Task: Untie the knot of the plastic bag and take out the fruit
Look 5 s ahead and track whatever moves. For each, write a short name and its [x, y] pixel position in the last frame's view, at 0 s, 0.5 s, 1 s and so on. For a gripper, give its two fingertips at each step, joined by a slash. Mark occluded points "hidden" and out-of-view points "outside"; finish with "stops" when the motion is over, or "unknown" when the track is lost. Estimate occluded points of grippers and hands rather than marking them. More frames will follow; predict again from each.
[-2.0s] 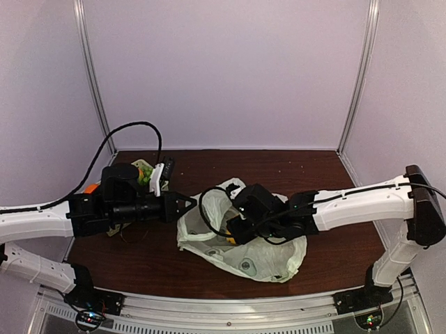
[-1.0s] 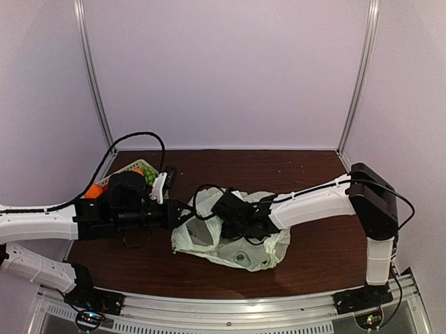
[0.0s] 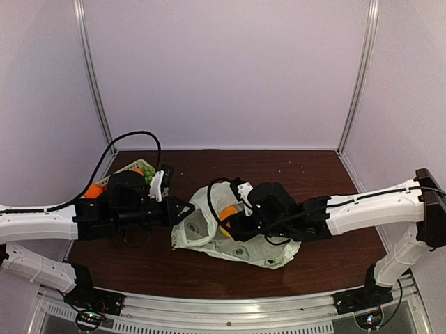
pale green plastic bag: [234, 227] [241, 226] [248, 229] [255, 235] [257, 232] [257, 232] [258, 231] [259, 230] stops
orange-yellow mango: [229, 222] [232, 224] [236, 202] [231, 179] [235, 175] [235, 184] [231, 187] [229, 187] [228, 187] [197, 171] [143, 163]
robot's left gripper: [194, 207]/[194, 207] [189, 206]/[189, 206] [193, 208]/[193, 208] [199, 213]/[199, 213] [174, 187]/[195, 187] [203, 175]/[219, 173] [222, 178]/[234, 174] [227, 174]/[233, 170] [228, 173]/[233, 170] [205, 161]/[211, 157] [132, 148]/[139, 143]
robot's right gripper: [223, 223]/[238, 216] [228, 231]/[241, 221] [237, 211]/[250, 203] [224, 179]/[240, 174] [236, 176]/[251, 170] [232, 190]/[246, 181] [226, 192]/[240, 181] [224, 193]/[238, 182] [221, 195]/[241, 180] [246, 182]/[273, 168] [279, 179]/[309, 171]

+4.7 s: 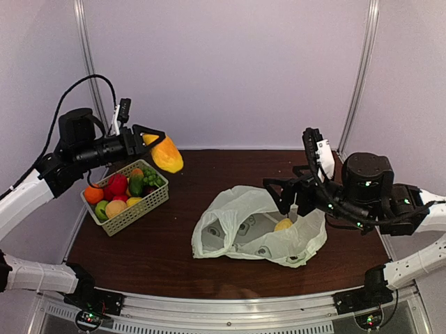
orange-yellow mango: [164, 153] [123, 172] [103, 187] [94, 195] [96, 200] [98, 202] [98, 202] [98, 202] hidden hidden hidden
robot's left gripper: [159, 141]/[165, 136] [111, 165]/[119, 159] [94, 179]/[104, 174] [84, 186]/[95, 182] [89, 193]/[100, 190] [87, 194]/[105, 190] [78, 185]/[101, 180] [132, 174]/[156, 177] [201, 200]/[219, 211] [207, 215]/[224, 222] [217, 216]/[217, 216]
robot's right gripper: [264, 180]/[293, 169] [291, 177]/[321, 172] [296, 179]/[325, 175] [294, 183]/[323, 179] [292, 186]/[321, 182] [293, 185]/[321, 181] [292, 186]/[321, 182] [293, 197]/[319, 189] [302, 208]/[328, 200] [301, 213]/[327, 205] [309, 213]/[311, 212]

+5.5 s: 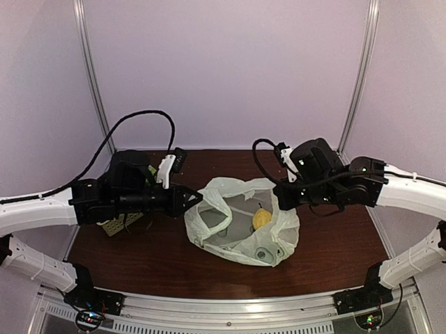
pale green plastic bag: [242, 221] [230, 221] [231, 218] [229, 218] [232, 218] [238, 217] [244, 217] [242, 218] [234, 211] [222, 207] [212, 210]
pale yellow pear: [262, 220] [243, 216] [246, 215] hidden hidden hidden hidden hidden hidden hidden hidden
robot's left gripper: [202, 197]/[202, 197] [185, 216]/[185, 216] [188, 209]/[188, 209] [185, 210]/[185, 210] [183, 210]/[183, 210] [172, 208]/[172, 208] [179, 217]/[179, 217] [183, 217]/[183, 217] [185, 220]/[185, 220] [189, 228]/[189, 228] [188, 227]/[192, 228]
robot's right gripper: [276, 191]/[276, 191] [271, 200]/[271, 200] [269, 182]/[289, 175] [233, 207]/[249, 198] [220, 225]/[237, 216] [246, 235]/[265, 225] [251, 229]/[275, 219] [237, 220]/[256, 210] [232, 204]/[256, 194] [215, 203]/[237, 194] [204, 207]/[224, 200]

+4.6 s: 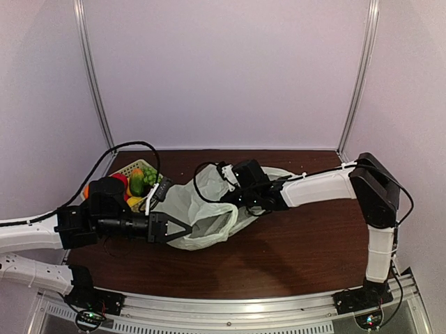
pale green plastic bag: [218, 207] [209, 211] [206, 214] [206, 214] [205, 212] [205, 210] [204, 211] [204, 212] [212, 212] [216, 223] [228, 235]
pale yellow pear: hidden hidden hidden hidden hidden hidden hidden hidden [236, 197] [260, 205] [283, 190]
robot's left gripper: [191, 230]/[191, 230] [175, 209]/[185, 211] [162, 181]/[183, 177] [184, 175]/[204, 173] [194, 183]/[208, 182] [201, 188]/[204, 188] [204, 190]/[204, 190] [203, 191]/[203, 191] [203, 190]/[203, 190] [210, 194]/[210, 194] [211, 193]/[218, 193]
robot's right gripper: [210, 202]/[231, 193] [204, 208]/[224, 201] [208, 209]/[229, 202] [209, 208]/[229, 202] [201, 198]/[221, 192] [198, 204]/[218, 198] [198, 207]/[211, 203] [204, 208]/[216, 204] [222, 205]/[234, 200] [256, 214]/[269, 207] [281, 200]/[294, 195]

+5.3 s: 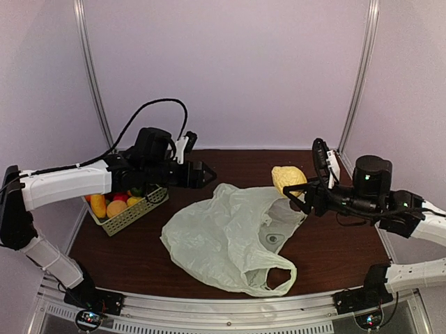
pale yellow pear: [289, 181] [269, 193] [254, 194] [250, 194] [249, 195] [208, 183] [162, 180] [125, 189] [126, 192] stops
robot's left gripper: [199, 176]/[217, 177] [229, 186]/[247, 194] [231, 186]/[249, 187] [240, 191]/[256, 189] [242, 190]/[254, 189] [214, 186]/[227, 185] [145, 172]/[158, 168] [117, 187]/[132, 183] [116, 187]/[132, 184] [117, 190]/[133, 187] [112, 189]/[136, 185]
robot's right gripper: [284, 190]/[296, 185] [266, 203]/[277, 195] [249, 204]/[260, 194] [244, 206]/[256, 195] [240, 208]/[258, 192] [256, 196]/[279, 183] [265, 196]/[290, 187] [264, 197]/[290, 188] [264, 198]/[289, 189] stops

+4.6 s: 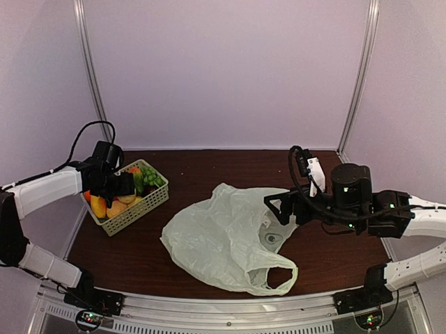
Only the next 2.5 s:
robot's left gripper: [117, 190]/[133, 187] [111, 188]/[135, 184] [108, 182]/[132, 177] [97, 179]/[122, 175] [85, 175]/[109, 173] [81, 181]/[104, 178]
robot's right gripper: [265, 199]/[291, 191] [266, 200]/[291, 192] [268, 202]/[293, 194] [294, 193]/[321, 191] [330, 179]/[356, 182] [338, 181]/[364, 183]

